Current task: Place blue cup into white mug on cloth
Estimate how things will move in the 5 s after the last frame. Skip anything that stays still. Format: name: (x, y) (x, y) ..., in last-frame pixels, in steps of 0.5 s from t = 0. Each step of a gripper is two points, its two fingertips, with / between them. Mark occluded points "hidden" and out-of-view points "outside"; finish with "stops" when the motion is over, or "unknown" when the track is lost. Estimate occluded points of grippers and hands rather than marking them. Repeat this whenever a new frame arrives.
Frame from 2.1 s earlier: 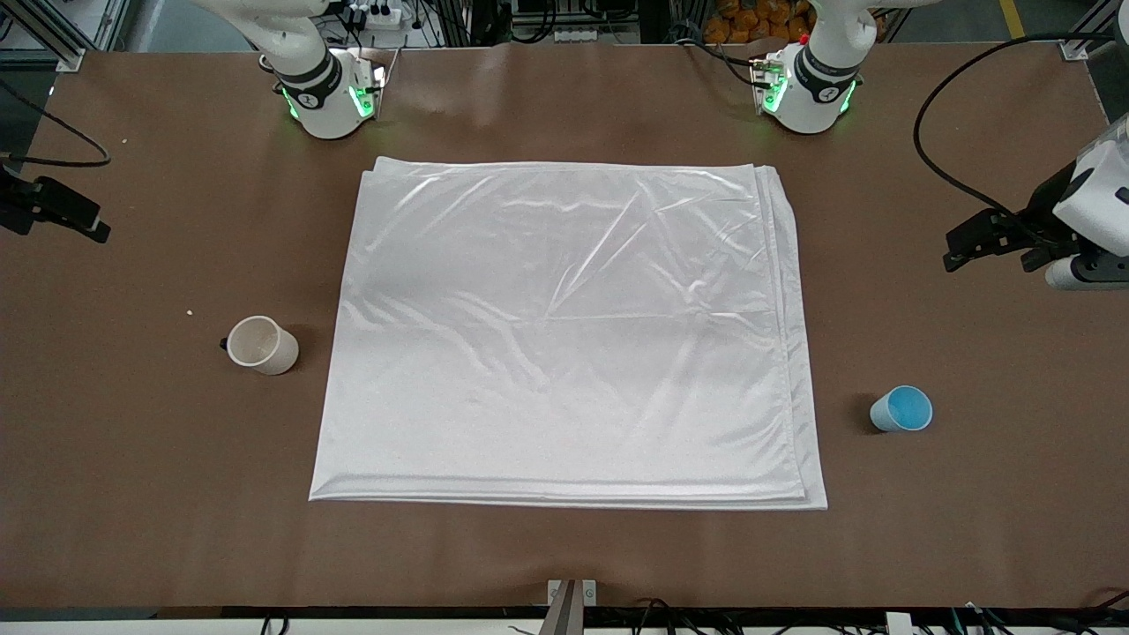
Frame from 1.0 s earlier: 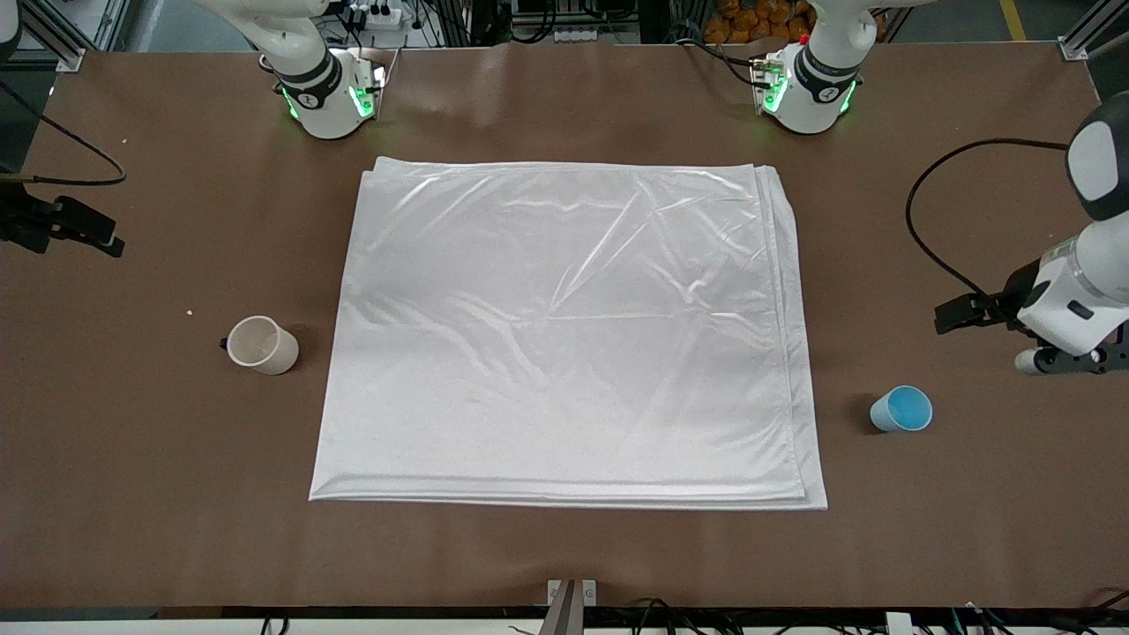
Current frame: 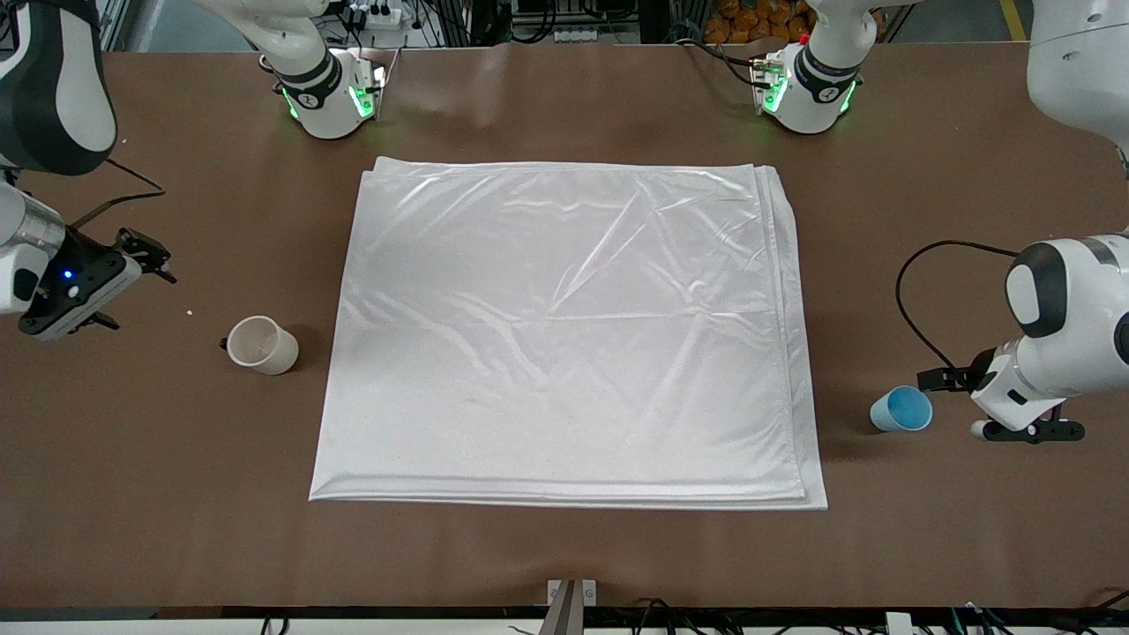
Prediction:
white mug with black handle: (261, 346) (261, 346) (261, 346) (261, 346) (261, 346) (261, 346) (261, 346) (256, 351) (279, 351) (363, 349) (458, 344)
blue cup: (901, 409) (901, 409) (901, 409) (901, 409) (900, 405) (904, 405) (920, 409) (919, 410) (874, 410) (803, 401) (739, 388)
robot's left gripper: (924, 387)/(979, 386) (907, 391)/(959, 390) (902, 399)/(953, 399) (896, 402)/(943, 401) (910, 403)/(918, 403) (915, 406)/(918, 406) (937, 414)/(941, 414) (938, 415)/(941, 415) (898, 415)/(901, 415) (799, 402)/(801, 401) (754, 389)/(757, 388)
robot's right gripper: (116, 321)/(169, 280) (158, 351)/(187, 300) (183, 368)/(193, 317) (197, 367)/(205, 320) (216, 365)/(222, 321) (224, 362)/(229, 329) (228, 353)/(229, 344) (219, 360)/(221, 351) (226, 361)/(227, 351) (325, 360)/(326, 350) (420, 359)/(420, 349)

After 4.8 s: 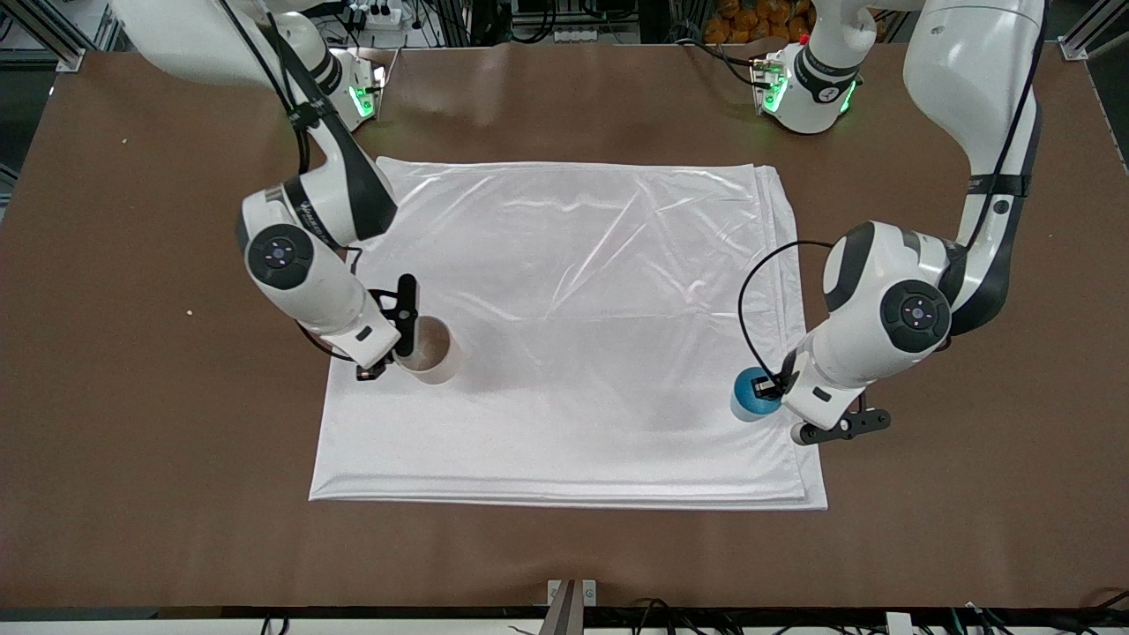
white mug with black handle: (429, 349) (501, 335) (538, 326) stops
blue cup: (757, 393) (713, 379) (660, 358) (619, 335) (585, 313) (558, 294) (544, 288) (538, 301) (535, 314) stops
robot's left gripper: (769, 394)/(772, 394) (728, 379)/(731, 379) (677, 356)/(680, 355) (637, 336)/(640, 335) (607, 314)/(610, 313) (578, 290)/(581, 289) (562, 284)/(564, 284) (552, 299)/(555, 298) (550, 306)/(555, 305) (537, 313)/(574, 307) (588, 354)/(638, 344)
robot's right gripper: (386, 361)/(386, 351) (460, 347)/(460, 338) (495, 335)/(494, 326) (499, 336)/(499, 328) (497, 349)/(495, 318) (445, 352)/(450, 303) (340, 346)/(359, 292) (260, 343)/(292, 288) (146, 326)/(196, 274) (114, 297)/(178, 260) (104, 287)/(175, 267)

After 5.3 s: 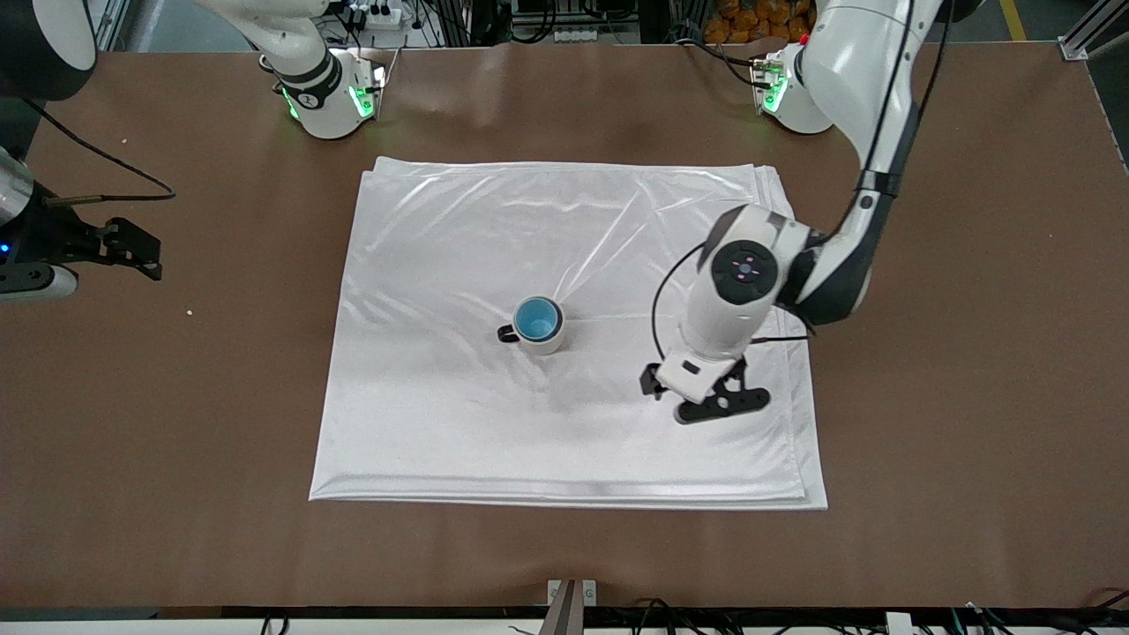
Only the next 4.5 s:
robot's left gripper: (659, 395)/(711, 385) (796, 427)/(851, 421) (875, 389)/(935, 385) (945, 325)/(1014, 321) (971, 285)/(1045, 282) (971, 249)/(1046, 248) (975, 246)/(1050, 246) (980, 236)/(1055, 237) stops
robot's right gripper: (79, 282)/(156, 274) (74, 280)/(151, 275) (42, 267)/(121, 265) (23, 251)/(100, 251) (24, 249)/(101, 250) (26, 250)/(103, 250) (19, 248)/(96, 249) stops

